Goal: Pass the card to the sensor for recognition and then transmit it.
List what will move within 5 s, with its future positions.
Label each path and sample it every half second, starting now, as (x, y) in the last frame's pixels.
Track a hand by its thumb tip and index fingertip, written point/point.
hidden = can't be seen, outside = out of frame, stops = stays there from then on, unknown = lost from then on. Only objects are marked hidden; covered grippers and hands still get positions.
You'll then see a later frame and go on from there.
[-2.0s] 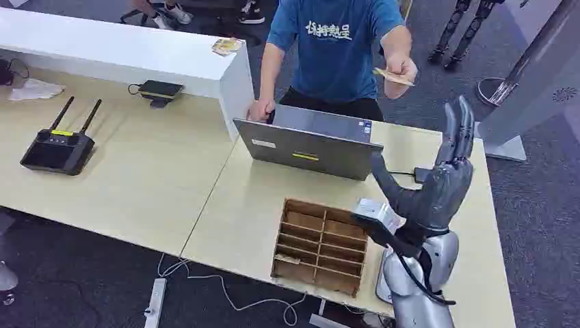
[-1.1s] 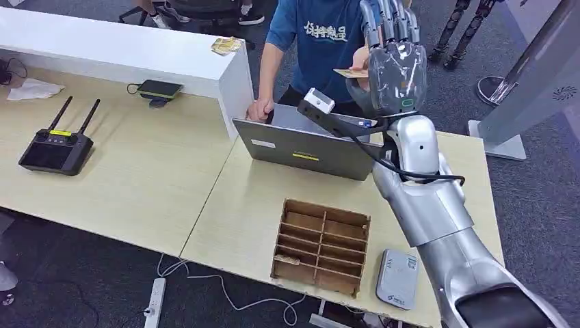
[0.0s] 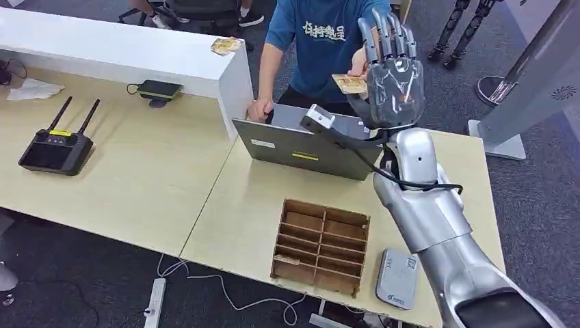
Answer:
gold card: (351, 84) (353, 74) (357, 77) (388, 108) (405, 150) (411, 198) (417, 236) (421, 265) (420, 270) (414, 274) (410, 277)
five-fingered robot hand: (351, 94)/(361, 20) (354, 77)/(353, 66) (355, 81)/(357, 70) (391, 110)/(395, 98) (409, 151)/(414, 140) (417, 198)/(421, 189) (421, 236)/(424, 228) (425, 264)/(429, 257) (425, 269)/(427, 261) (420, 272)/(420, 264) (412, 275)/(418, 265)
human hand on the right: (351, 74)/(362, 85) (354, 72)/(364, 81) (359, 73)/(366, 87) (372, 114)/(377, 125) (377, 129)/(380, 139) (377, 127)/(379, 137) stops

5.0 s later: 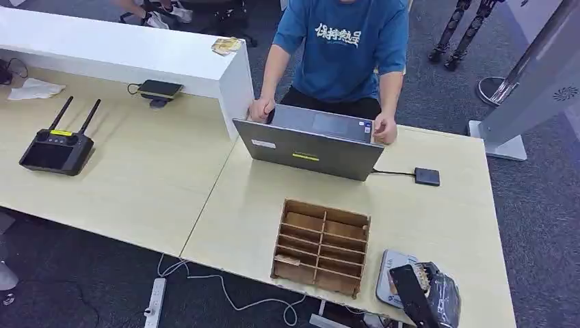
gold card: (410, 277) (405, 273) (404, 272) (405, 250) (422, 193) (450, 122) (472, 66) (461, 53) (448, 59) (282, 8) (236, 38)
five-fingered robot hand: (412, 275)/(418, 265) (405, 270)/(409, 261) (403, 269)/(408, 260) (405, 247)/(409, 238) (422, 192)/(428, 181) (453, 120)/(460, 106) (470, 67)/(478, 52) (457, 54)/(466, 39) (443, 63)/(454, 43) (428, 83)/(477, 14) (416, 114)/(471, 53)
human hand on the right: (376, 127)/(376, 136) (376, 127)/(376, 136) (375, 127)/(375, 137) (376, 127)/(375, 137) (384, 116)/(389, 126) (404, 90)/(422, 100) (440, 73)/(454, 73) (449, 50)/(455, 60) (440, 54)/(446, 63) (291, 15)/(292, 9) (244, 41)/(243, 35)

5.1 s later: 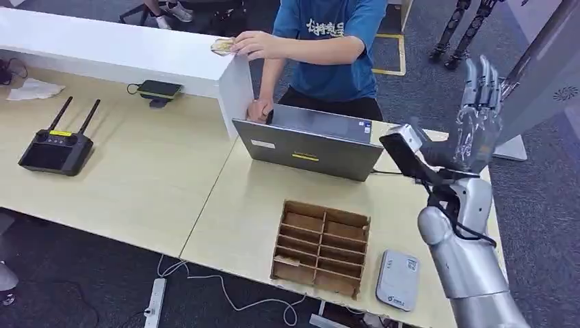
five-fingered robot hand: (414, 120)/(469, 61) (414, 182)/(473, 138) (402, 232)/(465, 195) (393, 256)/(455, 220) (378, 268)/(433, 231) (362, 273)/(411, 234) (349, 285)/(384, 245) (335, 296)/(356, 254) (314, 298)/(324, 254) (295, 295)/(296, 250) (284, 288)/(276, 244)
human hand on the right: (235, 46)/(233, 40) (318, 82)/(317, 93) (382, 135)/(386, 146) stops

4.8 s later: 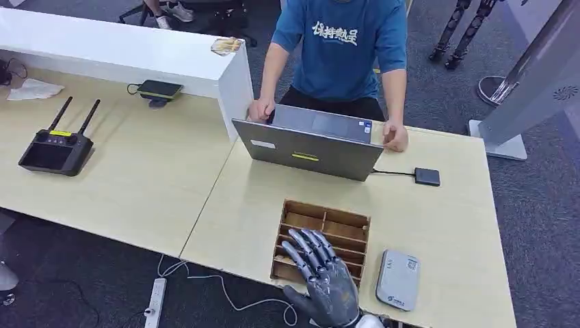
five-fingered robot hand: (286, 288)/(284, 243) (280, 287)/(266, 245) (282, 291)/(269, 247) (284, 295)/(272, 249) (286, 299)/(275, 251) (285, 298)/(274, 252) (283, 295)/(269, 251) (281, 292)/(269, 246) (281, 289)/(269, 244) (281, 286)/(270, 239) (282, 282)/(270, 234)

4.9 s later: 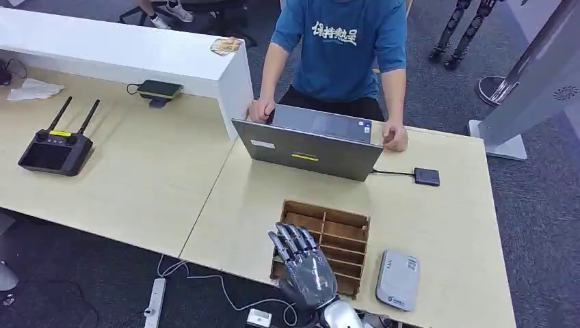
tan card: (287, 261) (287, 261) (287, 261) (287, 261) (287, 261) (287, 261) (287, 261) (289, 258) (294, 249) (300, 241) (318, 223)
wooden compartment organizer: (322, 247) (322, 247) (322, 247) (322, 247) (322, 247) (322, 247) (322, 247) (321, 249) (320, 253) (319, 257) (318, 259)
five-fingered robot hand: (282, 282)/(270, 234) (282, 282)/(271, 234) (283, 282)/(271, 234) (284, 282)/(272, 234) (284, 283)/(272, 235) (284, 284)/(272, 236) (284, 278)/(274, 242) (287, 265)/(280, 249) (292, 254)/(285, 240) (297, 243)/(291, 232) (317, 224)/(313, 213)

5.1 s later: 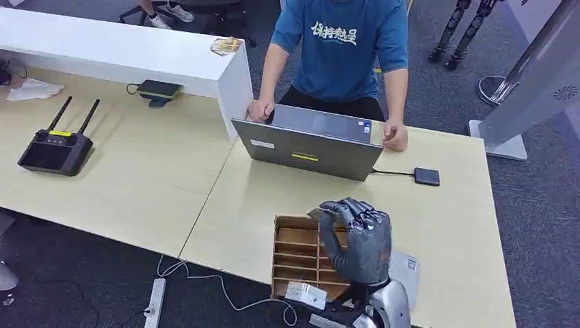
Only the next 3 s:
tan card: (325, 217) (378, 162) (409, 90) (412, 52) (413, 54) stops
five-fingered robot hand: (325, 217)/(322, 206) (381, 161)/(380, 150) (410, 88)/(410, 73) (412, 54)/(411, 38) (410, 57)/(410, 41) (408, 60)/(409, 45) (407, 62)/(408, 47)
human hand on the right: (386, 134)/(384, 143) (377, 99)/(379, 111) (377, 60)/(392, 72) (382, 54)/(404, 49) (387, 60)/(406, 53) (392, 65)/(407, 57) (395, 69)/(409, 60)

